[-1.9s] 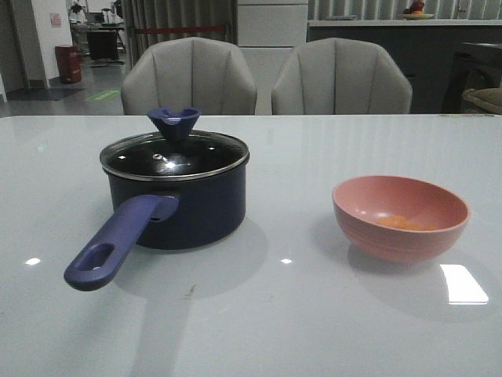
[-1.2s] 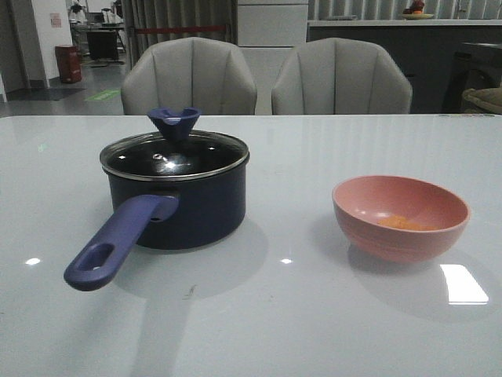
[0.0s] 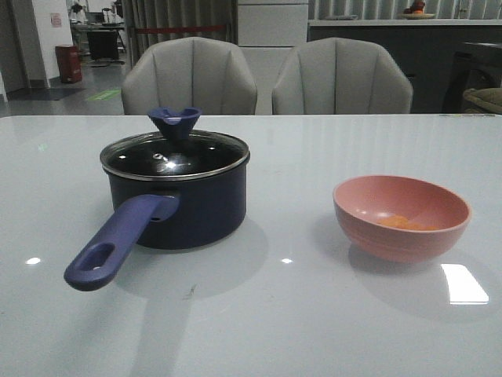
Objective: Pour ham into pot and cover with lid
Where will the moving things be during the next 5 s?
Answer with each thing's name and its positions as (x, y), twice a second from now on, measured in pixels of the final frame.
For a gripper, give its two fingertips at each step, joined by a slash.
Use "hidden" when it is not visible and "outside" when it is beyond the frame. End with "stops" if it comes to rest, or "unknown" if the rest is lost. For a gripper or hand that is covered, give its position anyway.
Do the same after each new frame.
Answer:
glass lid with blue knob: (174, 149) (174, 149) (174, 149) (174, 149) (174, 149) (174, 149) (174, 149) (174, 149) (174, 145) (162, 131) (115, 151)
left gripper: outside outside outside (0, 22)/(25, 26) (85, 63)/(149, 67) (129, 100)/(205, 103) (139, 124)/(212, 127) (143, 131)/(209, 132) (144, 127)/(207, 128) (133, 113)/(195, 114) (89, 132)/(135, 133)

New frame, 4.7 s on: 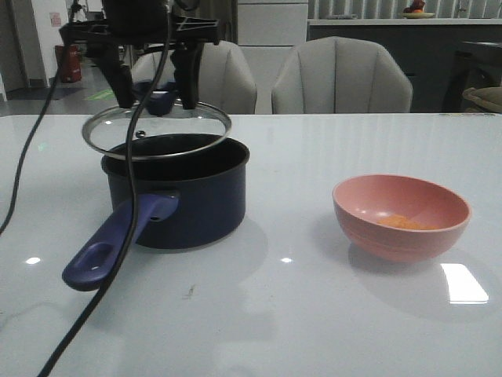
glass lid with blue knob: (156, 126) (94, 163) (33, 201) (17, 226) stops
left gripper: (127, 107)/(190, 108) (70, 144)/(106, 146) (13, 182)/(23, 183) (0, 208)/(3, 210) (0, 160)/(2, 161) outside outside outside outside outside outside

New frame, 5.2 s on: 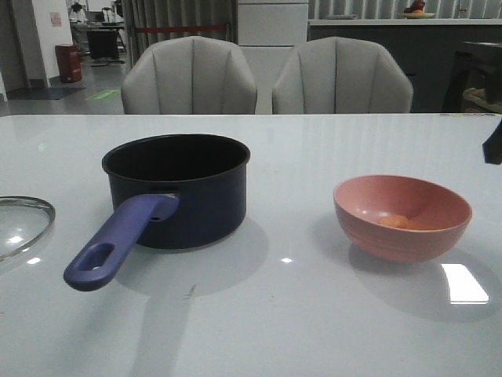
pink bowl: (401, 218) (399, 214) (397, 210) (324, 98) (186, 29) (181, 39) (176, 51) (171, 59) (165, 54) (159, 56) (160, 32)
orange ham slices: (405, 225) (401, 220) (396, 216) hidden (188, 50) (189, 71) (190, 91) (190, 109) (181, 118) hidden hidden
right gripper: (490, 163)/(500, 165) (464, 188)/(481, 191) (438, 213)/(460, 217) (360, 103)/(378, 114) (228, 21)/(250, 24) (211, 42)/(231, 46) (194, 64)/(212, 69) (181, 83)/(197, 86) (187, 86)/(200, 79) (182, 86)/(197, 77) (161, 49)/(179, 50)

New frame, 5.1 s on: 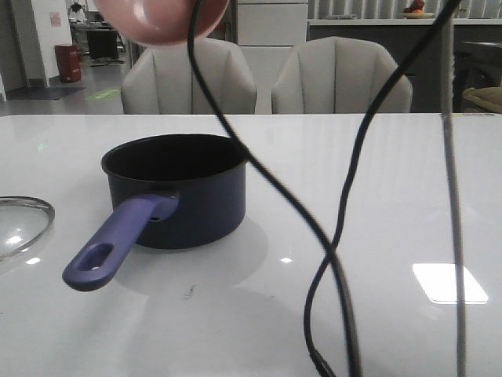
pink bowl: (161, 9) (221, 13) (213, 10) (204, 28) (201, 33) (267, 72) (402, 140) (418, 222) (428, 225) stops
right gripper: outside outside outside (253, 2)/(275, 4) (252, 16)/(277, 17) (312, 76)/(341, 79) (444, 140)/(472, 141) (461, 219)/(487, 219) (461, 179)/(496, 179) (481, 74)/(500, 74) outside

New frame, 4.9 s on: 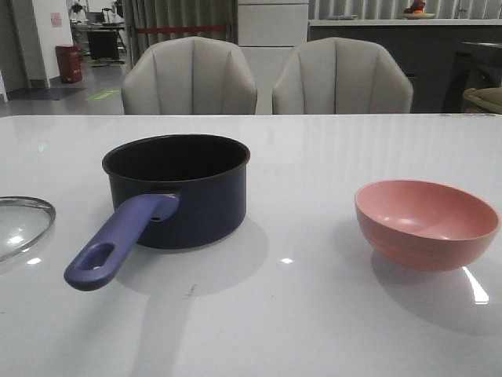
glass lid with blue knob: (20, 227) (20, 227) (20, 227) (20, 227) (20, 227) (20, 227) (20, 227) (22, 227) (45, 208) (96, 167) (148, 126)
left gripper: outside outside outside outside outside outside (0, 194)/(14, 196) (0, 204)/(11, 206) (21, 186)/(36, 187) (67, 144)/(101, 145) (114, 103)/(165, 102)

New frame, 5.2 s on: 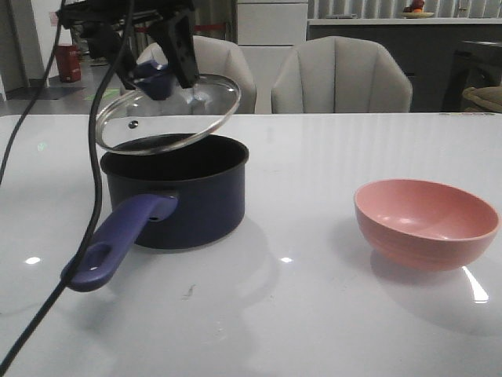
glass lid with blue knob: (167, 111) (171, 125) (173, 135) (173, 137) (172, 137) (168, 138) (170, 141) (172, 147) stops
left gripper: (132, 87)/(190, 86) (141, 100)/(196, 104) (145, 111)/(200, 117) (145, 113)/(200, 120) (144, 112)/(200, 119) (144, 112)/(201, 119) (146, 111)/(204, 118) (153, 107)/(210, 115) (129, 75)/(189, 81) outside outside

